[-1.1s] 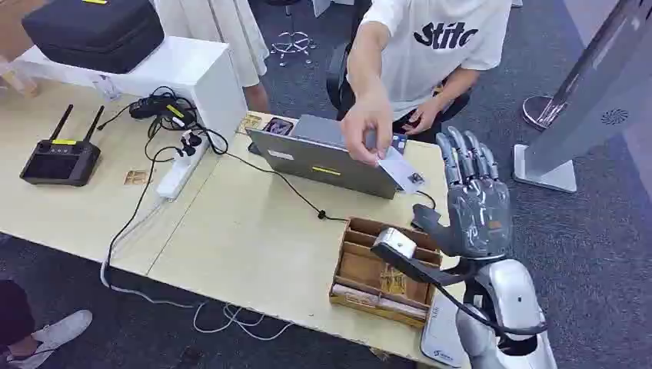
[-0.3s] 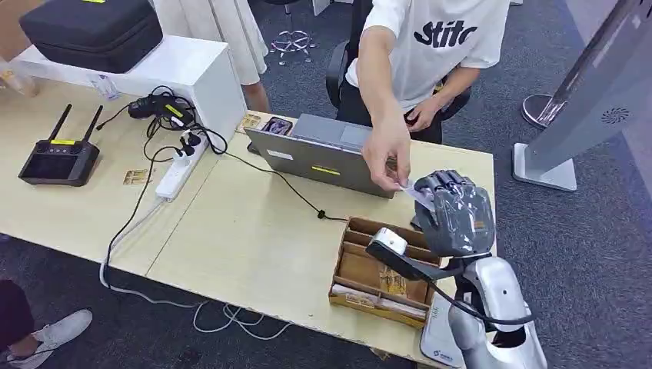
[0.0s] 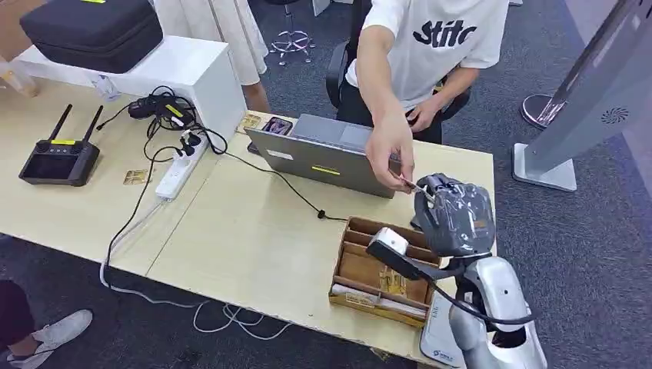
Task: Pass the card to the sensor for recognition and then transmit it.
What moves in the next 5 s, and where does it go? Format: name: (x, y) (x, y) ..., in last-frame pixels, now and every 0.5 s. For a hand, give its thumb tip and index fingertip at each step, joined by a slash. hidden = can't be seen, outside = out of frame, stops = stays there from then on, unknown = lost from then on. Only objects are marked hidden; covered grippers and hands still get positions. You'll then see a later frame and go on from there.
white ID card: (421, 192) (461, 228) (498, 297) (477, 310) (467, 312) (486, 263) (439, 201) (390, 135) (391, 101) (401, 98) (406, 98)
pale gold card: (251, 122) (251, 122) (251, 122) (251, 120) (249, 120) (381, 107) (419, 114) (421, 119) hidden hidden hidden
robot hand: (419, 196)/(420, 182) (455, 232)/(459, 218) (493, 299)/(503, 287) (470, 316)/(479, 299) (459, 317)/(470, 300) (479, 268)/(488, 254) (435, 211)/(441, 189) (388, 176)/(394, 140) (367, 216)/(384, 149) (356, 267)/(375, 189) (351, 306)/(361, 233)
human hand on the left: (409, 181)/(406, 191) (298, 83)/(291, 95) (267, 111)/(252, 120) (265, 111)/(252, 116) (264, 109)/(251, 115) (383, 95)/(377, 104) (403, 127)/(400, 143) (383, 124)/(381, 141) (387, 96)/(386, 107) (401, 96)/(401, 107) (406, 94)/(406, 109)
human hand on the right: (409, 117)/(411, 130) (404, 111)/(398, 123) (392, 113)/(391, 125) (393, 113)/(391, 125) (393, 114)/(391, 126) (406, 100)/(395, 115) (414, 110)/(404, 120) (417, 115)/(409, 122) (408, 101)/(400, 111) (404, 95)/(399, 107) (409, 96)/(403, 111)

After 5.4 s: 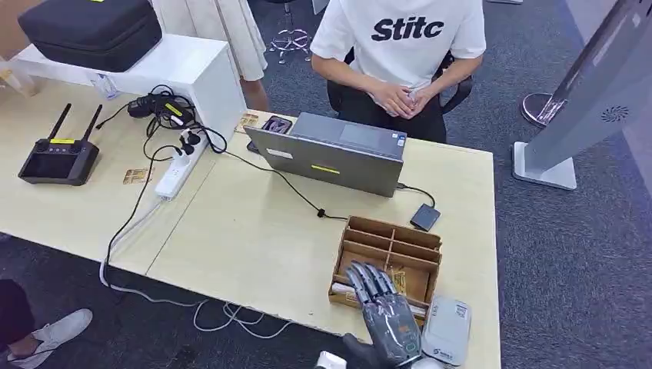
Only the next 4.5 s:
white ID card: (410, 98) (411, 101) (412, 103) (411, 104) (410, 106) (414, 109) (416, 110) (417, 106) (407, 103) (393, 99)
gold card: (393, 280) (392, 280) (392, 280) (382, 281) (366, 266) (374, 220) (377, 166) (386, 107) (390, 78) hidden
robot hand: (346, 338)/(349, 269) (351, 325)/(354, 273) (357, 313)/(358, 278) (359, 298)/(358, 283) (362, 272)/(365, 256) (373, 225)/(377, 208) (374, 176)/(381, 155) (388, 139)/(408, 103) (447, 153)/(487, 108) (523, 171)/(562, 141)
human hand on the left: (410, 93)/(411, 110) (410, 97)/(411, 112) (410, 101)/(411, 114) (411, 103)/(412, 115) (402, 101)/(403, 111) (384, 94)/(377, 107) (375, 99)/(364, 116) (382, 101)/(376, 116) (388, 89)/(387, 100) (390, 95)/(389, 104)
human hand on the right: (413, 97)/(406, 114) (412, 99)/(407, 115) (412, 101)/(408, 117) (412, 101)/(409, 117) (415, 105)/(408, 117) (416, 109)/(409, 118) (416, 111)/(411, 119) (421, 105)/(416, 115) (412, 96)/(406, 106) (393, 91)/(391, 99)
bystander's hand: outside outside outside outside (228, 24)/(224, 32) (224, 20)/(220, 29) outside (179, 7)/(175, 12) (195, 4)/(190, 10) (182, 6)/(177, 11)

